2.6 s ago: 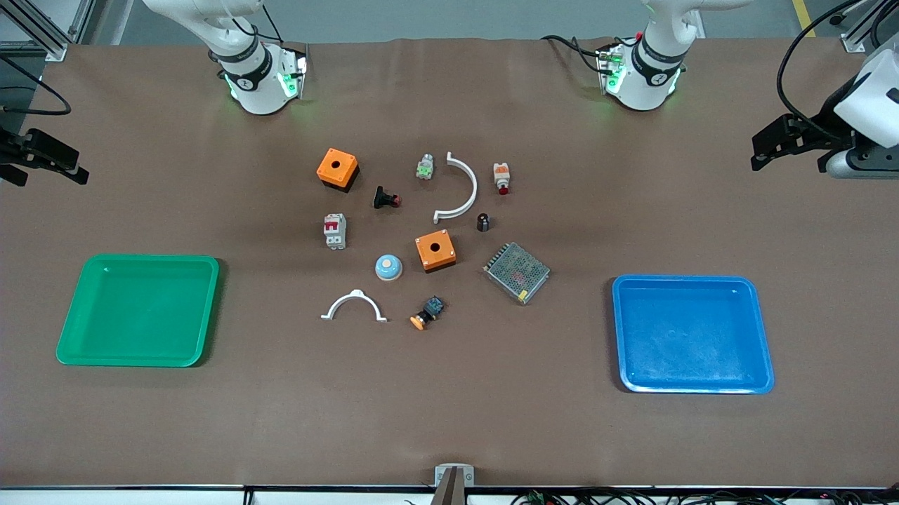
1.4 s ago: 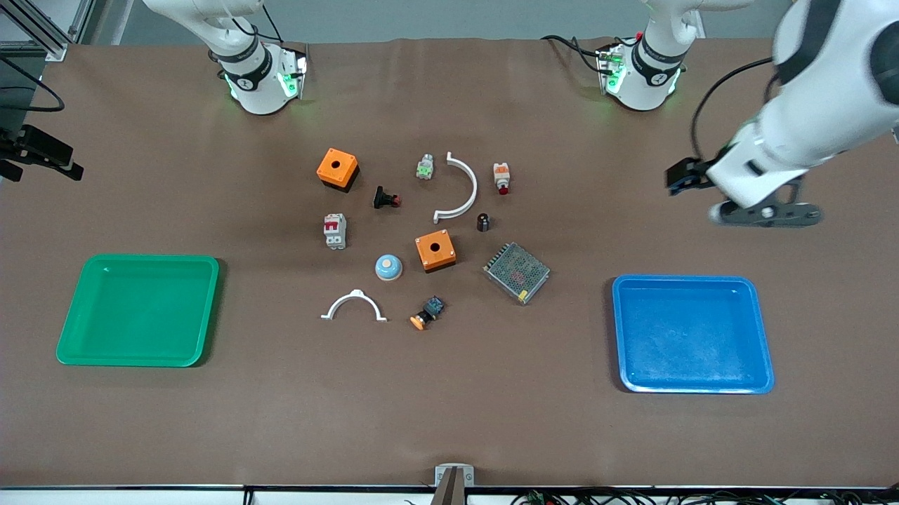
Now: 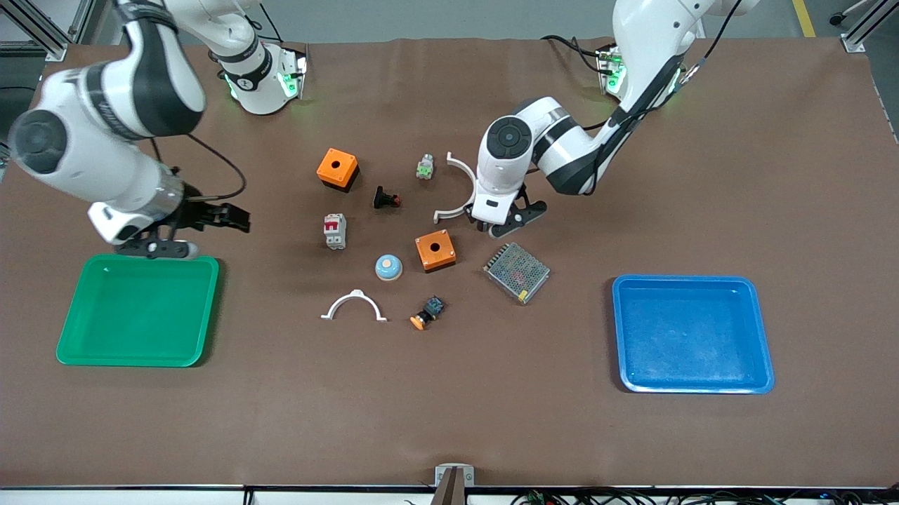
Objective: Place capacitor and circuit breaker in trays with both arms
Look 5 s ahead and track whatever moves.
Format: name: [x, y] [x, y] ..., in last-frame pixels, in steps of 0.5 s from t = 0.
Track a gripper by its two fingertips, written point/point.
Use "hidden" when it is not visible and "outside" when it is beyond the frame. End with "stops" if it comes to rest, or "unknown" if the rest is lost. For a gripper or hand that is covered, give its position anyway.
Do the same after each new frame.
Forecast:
white circuit breaker with red switch: [334, 230] [334, 230] [334, 230] [334, 230] [334, 230] [334, 230] [333, 230] [266, 257] [157, 290] [136, 305] [139, 307]
robot's left gripper: [479, 219]/[502, 207] [475, 226]/[495, 214] [475, 225]/[491, 216] [476, 232]/[487, 226] [555, 264]/[569, 257] [666, 297]/[682, 294] [689, 313]/[703, 311] [693, 320]/[714, 318] [727, 315]/[775, 312] [747, 235]/[808, 229] [818, 178]/[885, 176]
robot's right gripper: [203, 226]/[246, 228] [269, 226]/[308, 228] [295, 232]/[332, 233] [309, 239]/[344, 241] [316, 235]/[351, 236] [318, 233]/[351, 234] [330, 231]/[344, 231] [263, 255]/[279, 255] [143, 292]/[159, 292] [129, 306]/[145, 307] [127, 308]/[143, 309]

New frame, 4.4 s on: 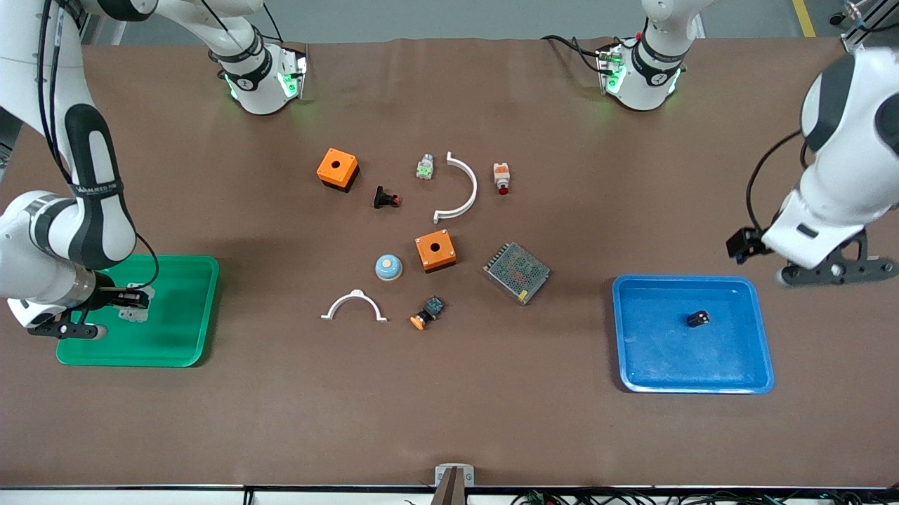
robot's left gripper: [741, 258]/[801, 252] [796, 197]/[863, 196] [842, 146]/outside [827, 145]/[893, 142] [803, 146]/[868, 145] [802, 151]/[866, 150] [805, 149]/[870, 148] [820, 138]/[887, 136] [805, 146]/[871, 145] [789, 161]/[854, 161] [761, 181]/[821, 183]
robot's right gripper: [128, 304]/[144, 305] [128, 307]/[144, 308] [134, 310]/[149, 310] [113, 320]/[151, 318] [137, 317]/[175, 316] [149, 286]/[191, 286] [68, 232]/[120, 232] [59, 228]/[111, 228] [28, 213]/[84, 214] [25, 193]/[82, 195] [6, 177]/[64, 179]

